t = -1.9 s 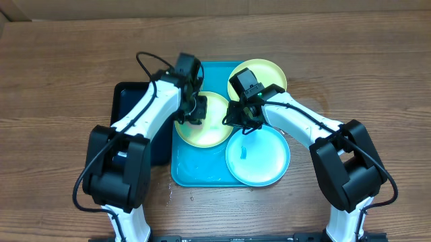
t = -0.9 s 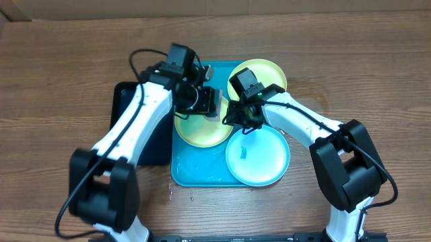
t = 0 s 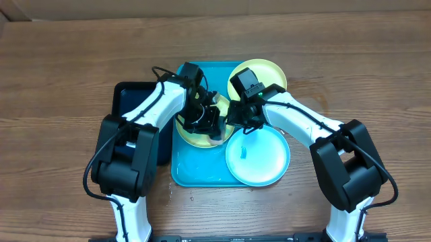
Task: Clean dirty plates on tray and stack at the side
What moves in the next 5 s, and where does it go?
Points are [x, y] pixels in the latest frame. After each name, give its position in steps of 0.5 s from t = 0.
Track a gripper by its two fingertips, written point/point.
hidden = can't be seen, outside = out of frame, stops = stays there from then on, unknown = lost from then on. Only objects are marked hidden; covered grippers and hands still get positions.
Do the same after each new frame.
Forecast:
yellow plate: [205, 119] [203, 119] [203, 119] [203, 119] [203, 119] [203, 119] [203, 119] [203, 119] [203, 119] [204, 120] [201, 110]
green sponge: [218, 131] [182, 101] [150, 125] [148, 134] [148, 138] [150, 136] [152, 134] stops
robot's left gripper: [219, 133]/[219, 133] [179, 106]/[179, 106] [147, 121]/[148, 121] [148, 133]/[148, 133] [144, 138]/[144, 138] [152, 136]/[152, 136] [145, 133]/[161, 131] [116, 105]/[154, 97] [101, 116]/[143, 107] [108, 120]/[148, 110] [118, 118]/[155, 108]
robot's right gripper: [236, 124]/[236, 124] [235, 124]/[235, 124] [235, 124]/[235, 124] [235, 124]/[235, 124] [235, 124]/[235, 124] [235, 124]/[235, 124] [231, 123]/[238, 125] [231, 122]/[236, 123] [234, 124]/[234, 124] [233, 126]/[234, 126] [232, 114]/[232, 114]

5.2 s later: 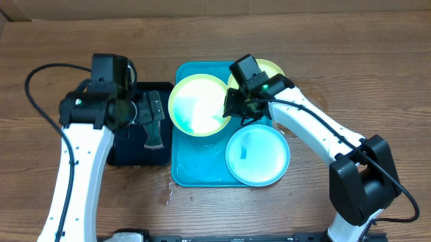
yellow plate: [200, 105] [193, 103] [164, 93] [138, 88] [127, 77] [120, 58] [113, 40] [119, 56] [146, 77] [216, 57] [330, 75]
robot's left gripper: [122, 119]/[158, 109] [132, 115]/[165, 107] [119, 107]/[158, 97] [83, 150]/[133, 149] stops
robot's right gripper: [231, 111]/[231, 111] [224, 108]/[224, 108] [198, 97]/[198, 97] [174, 88]/[175, 88] [160, 58]/[161, 58] [151, 41]/[151, 41] [158, 36]/[158, 36] [161, 50]/[161, 50] [187, 75]/[188, 75] [254, 71]/[254, 71] [357, 101]/[357, 101]

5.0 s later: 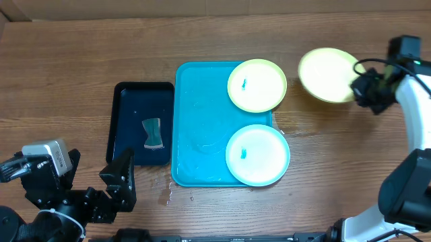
yellow plate: [330, 75] [330, 102] [318, 106] [306, 109] stops
light blue plate: [258, 155] [258, 155] [258, 155] [258, 155] [258, 155] [261, 154] [234, 136] [216, 129] stops
robot's left gripper: [82, 151]/[132, 149] [82, 151]/[132, 149] [82, 151]/[132, 149] [82, 151]/[132, 149] [82, 151]/[132, 149] [82, 151]/[132, 149] [82, 151]/[132, 149] [82, 151]/[132, 149] [81, 148]/[131, 146] [111, 157]/[143, 152] [124, 141]/[149, 134]
robot's right gripper: [357, 101]/[357, 101] [348, 128]/[348, 128] [322, 128]/[326, 132] [319, 127]/[339, 138] [297, 149]/[318, 157] [288, 160]/[289, 160] [254, 145]/[254, 145] [239, 136]/[249, 139] [238, 133]/[246, 136] [240, 134]/[245, 136] [239, 137]/[244, 139]

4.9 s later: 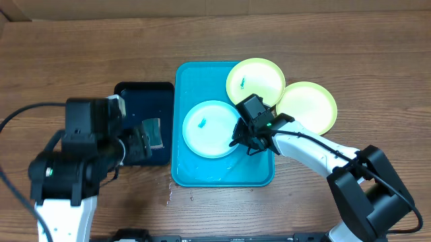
green sponge: [153, 133] [153, 133] [153, 133] [152, 133] [152, 134] [149, 127] [140, 105] [146, 120] [151, 122] [161, 109] [193, 92]
robot's left gripper: [122, 144]/[148, 138] [142, 128]/[156, 123] [148, 130]/[160, 126] [148, 135]/[157, 133] [153, 135]/[153, 135] [150, 126]/[150, 126] [137, 106]/[137, 106] [146, 123]/[146, 123] [150, 117]/[150, 117] [157, 105]/[157, 105] [198, 96]/[198, 96]

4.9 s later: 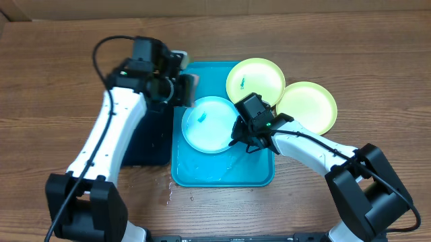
light blue plate: [211, 124] [211, 125] [208, 132] stops
green sponge: [190, 91] [207, 99] [205, 105] [200, 117] [197, 124] [196, 125] [207, 133] [211, 114] [199, 120] [204, 131] [215, 114]
robot's left gripper: [190, 94]/[190, 94] [202, 101]/[203, 101] [200, 107]/[200, 107] [198, 118]/[198, 119] [195, 125]/[195, 125] [195, 125]/[196, 126] [206, 134]/[206, 134] [214, 111]/[214, 111] [195, 126]/[195, 126] [201, 133]/[202, 133] [219, 115]/[219, 115]

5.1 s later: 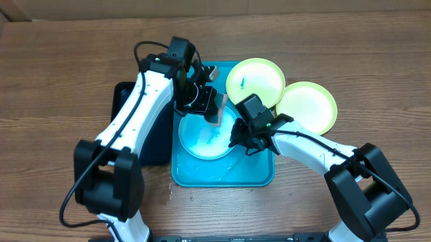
green sponge: [217, 110] [199, 120] [197, 129] [198, 129] [205, 127] [217, 125] [221, 127] [224, 130] [225, 130] [216, 122] [198, 128]
robot's left gripper: [215, 111]/[215, 111] [199, 122]/[200, 122] [198, 129]/[198, 129] [198, 130]/[199, 130] [208, 130]/[208, 130] [222, 132]/[222, 132] [199, 122]/[199, 122] [202, 127]/[202, 127] [230, 136]/[230, 136] [211, 122]/[211, 122] [198, 127]/[198, 127]

